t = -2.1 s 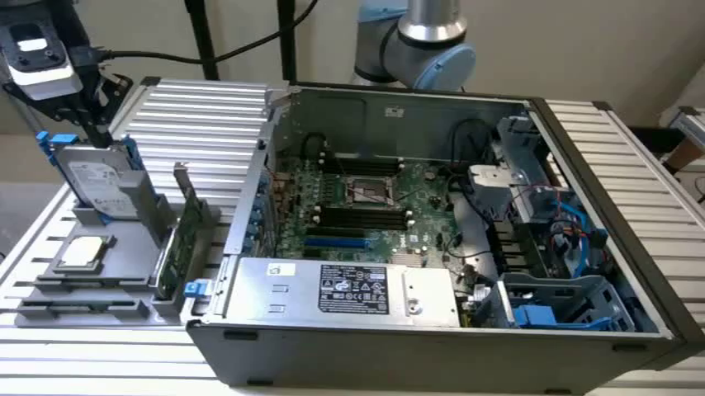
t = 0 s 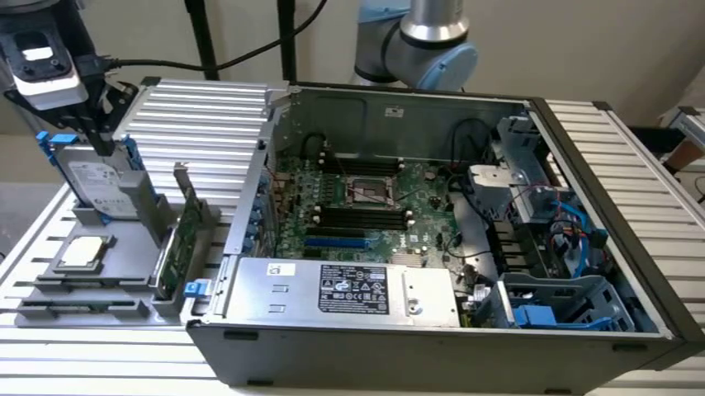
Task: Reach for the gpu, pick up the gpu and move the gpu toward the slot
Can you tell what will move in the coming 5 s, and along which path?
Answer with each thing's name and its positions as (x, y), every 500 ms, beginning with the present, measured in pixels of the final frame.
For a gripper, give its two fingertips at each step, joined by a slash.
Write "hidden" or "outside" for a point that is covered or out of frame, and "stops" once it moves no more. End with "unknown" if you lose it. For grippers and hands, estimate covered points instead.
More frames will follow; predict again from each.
black two-finger gripper: (101, 155)/(110, 154) (106, 161)/(115, 160) (115, 168)/(125, 167) (128, 175)/(138, 174) (133, 181)/(142, 179) (138, 186)/(147, 185) (143, 192)/(152, 190) (148, 198)/(157, 196) (145, 199)/(158, 197) (141, 199)/(159, 196) (137, 198)/(160, 196)

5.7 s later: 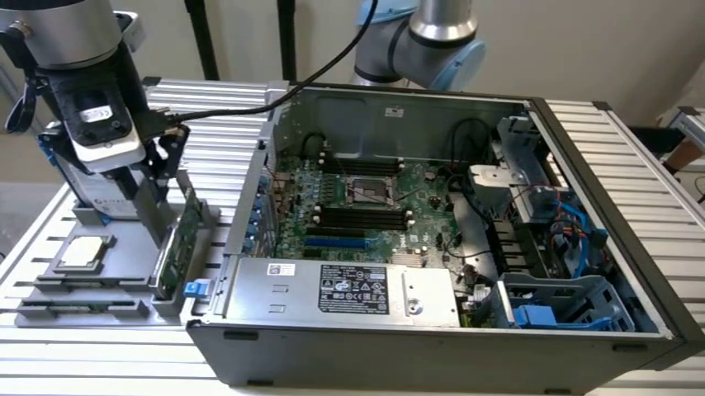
black two-finger gripper: (131, 198)/(162, 196) (133, 203)/(164, 201) (135, 210)/(166, 207) (137, 217)/(169, 213) (138, 223)/(169, 220) (139, 229)/(170, 225) (141, 234)/(172, 231) (145, 238)/(177, 235) (149, 241)/(180, 238) stops

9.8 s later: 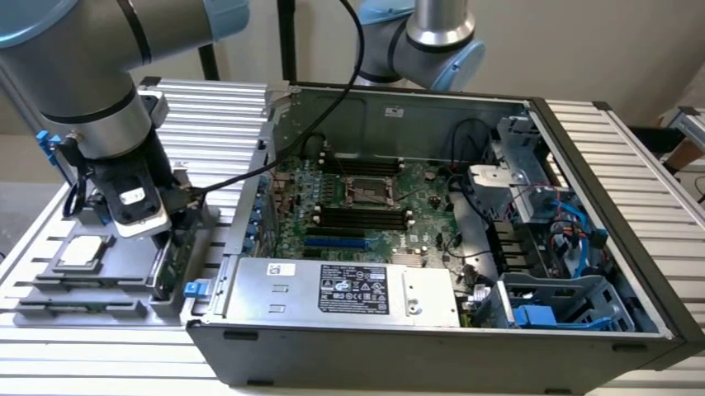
green graphics card: (176, 243) (175, 244) (175, 244) (174, 244) (174, 243) (172, 240) (169, 235) (166, 231) (163, 227) (161, 220) (163, 210)
black two-finger gripper: (161, 246)/(178, 243) (161, 247)/(178, 244) (161, 247)/(178, 244) (161, 247)/(178, 244) (160, 247)/(178, 243) (158, 241)/(175, 238) (155, 234)/(173, 231) (152, 227)/(170, 224) (149, 220)/(168, 217) (149, 210)/(167, 208) (151, 196)/(170, 194)

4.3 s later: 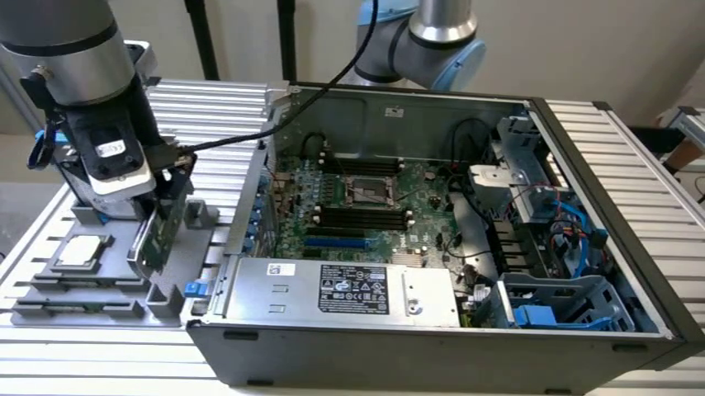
green graphics card: (161, 224) (162, 214) (164, 203) (168, 193) (180, 182) (192, 171) (205, 160) (227, 154) (249, 152) (272, 153) (295, 153)
black two-finger gripper: (148, 216)/(166, 213) (150, 202)/(169, 200) (152, 188)/(171, 186) (157, 174)/(176, 172) (170, 161)/(189, 159) (184, 148)/(203, 146) (197, 135)/(217, 133) (220, 131)/(240, 129) (243, 129)/(263, 128) (267, 131)/(286, 130) (290, 131)/(310, 130)

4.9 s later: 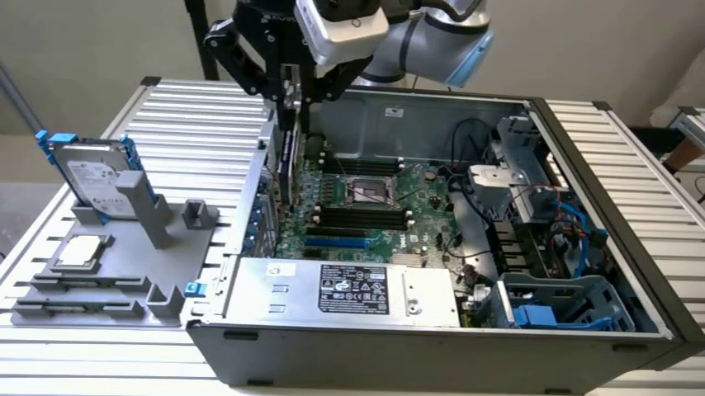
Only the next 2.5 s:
green graphics card: (291, 153) (314, 153) (333, 153) (349, 152) (362, 152) (373, 151)
black two-finger gripper: (285, 131)/(305, 130) (309, 131)/(328, 131) (327, 132)/(347, 132) (341, 132)/(361, 133) (355, 132)/(375, 133) (366, 132)/(387, 133)

